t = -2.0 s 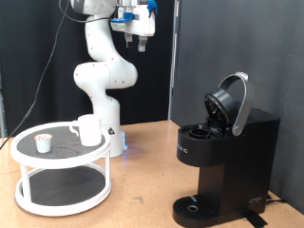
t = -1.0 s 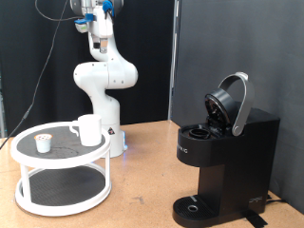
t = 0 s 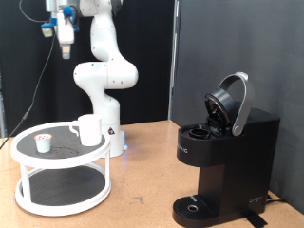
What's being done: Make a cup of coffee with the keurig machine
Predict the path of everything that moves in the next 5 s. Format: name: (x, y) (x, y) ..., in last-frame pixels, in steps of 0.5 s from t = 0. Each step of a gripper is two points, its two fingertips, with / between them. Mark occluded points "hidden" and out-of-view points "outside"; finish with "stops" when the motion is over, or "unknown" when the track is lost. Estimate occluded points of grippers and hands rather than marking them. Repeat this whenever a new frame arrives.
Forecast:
white coffee pod: (43, 143) (43, 143) (43, 143) (43, 143) (43, 143) (43, 143) (43, 143) (43, 143) (43, 143) (43, 142) (44, 134)
gripper: (64, 53)/(65, 57) (57, 57)/(58, 61) (52, 73)/(53, 79) (46, 96)/(46, 103) (42, 112)/(41, 119) (41, 122)/(40, 129) (43, 128)/(43, 137) (44, 132)/(44, 141) (44, 134)/(44, 141) (43, 135)/(43, 139) (44, 128)/(44, 132)

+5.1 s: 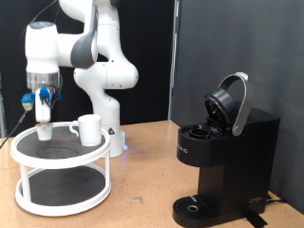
white coffee pod: (45, 132) (55, 120) (71, 108) (95, 95) (117, 84) (129, 79) (151, 75) (174, 78) (186, 83) (191, 94) (190, 114)
gripper: (45, 124)/(44, 128) (47, 112)/(47, 116) (75, 100)/(76, 102) (87, 95)/(87, 97) (113, 79)/(114, 80) (120, 76)/(122, 76) (145, 70)/(148, 73) (169, 74)/(174, 77) (178, 75)/(184, 78) (185, 86)/(191, 90) (184, 106)/(190, 110)

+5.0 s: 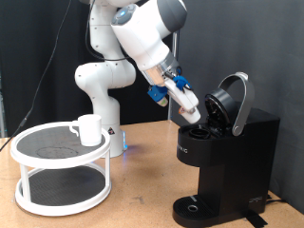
white coffee pod: (190, 114) (194, 124) (197, 128) (199, 129) (199, 129) (199, 129) (199, 129) (200, 133) stops
gripper: (184, 106)/(190, 110) (187, 116)/(193, 122) (191, 118)/(196, 124) (191, 116)/(200, 126) (192, 102)/(205, 112) (189, 103)/(201, 114) (189, 109)/(200, 120) (189, 113)/(200, 124) (190, 105)/(202, 113) (198, 82)/(210, 87) (202, 63)/(213, 65)

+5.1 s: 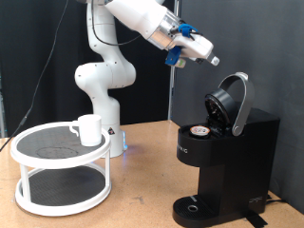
black coffee machine lid with silver handle: (228, 104) (228, 104) (228, 104) (228, 104) (228, 104) (228, 104) (227, 104) (223, 108) (217, 114) (211, 119) (207, 124)
gripper: (203, 62)/(214, 63) (223, 51)/(237, 50) (243, 54)/(259, 56) (262, 57)/(280, 59) (261, 62)/(278, 64) (255, 65)/(260, 66) (246, 75)/(246, 75) (235, 73)/(235, 73) (212, 79)/(212, 79) (191, 96)/(191, 96) (181, 121)/(181, 121)

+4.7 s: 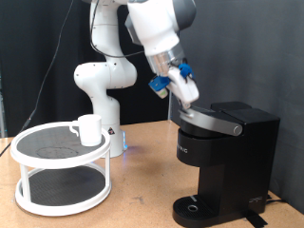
gripper: (185, 107)/(185, 107) (180, 122)/(180, 122) (180, 122)/(180, 122) (183, 116)/(183, 116) (187, 103)/(187, 103) (177, 105)/(177, 105) (168, 106)/(168, 106) (149, 105)/(149, 105) (139, 101)/(139, 101) (123, 96)/(123, 96) (99, 96)/(99, 96)

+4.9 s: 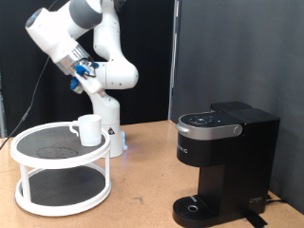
gripper: (103, 95)/(103, 95) (96, 95)/(96, 95) (85, 93)/(85, 93) (75, 90)/(75, 90) (71, 93)/(71, 93) (70, 105)/(68, 108) (73, 119)/(69, 126) (76, 124)/(73, 131) (77, 124)/(74, 130) (76, 126)/(75, 128) (77, 124)/(77, 124)

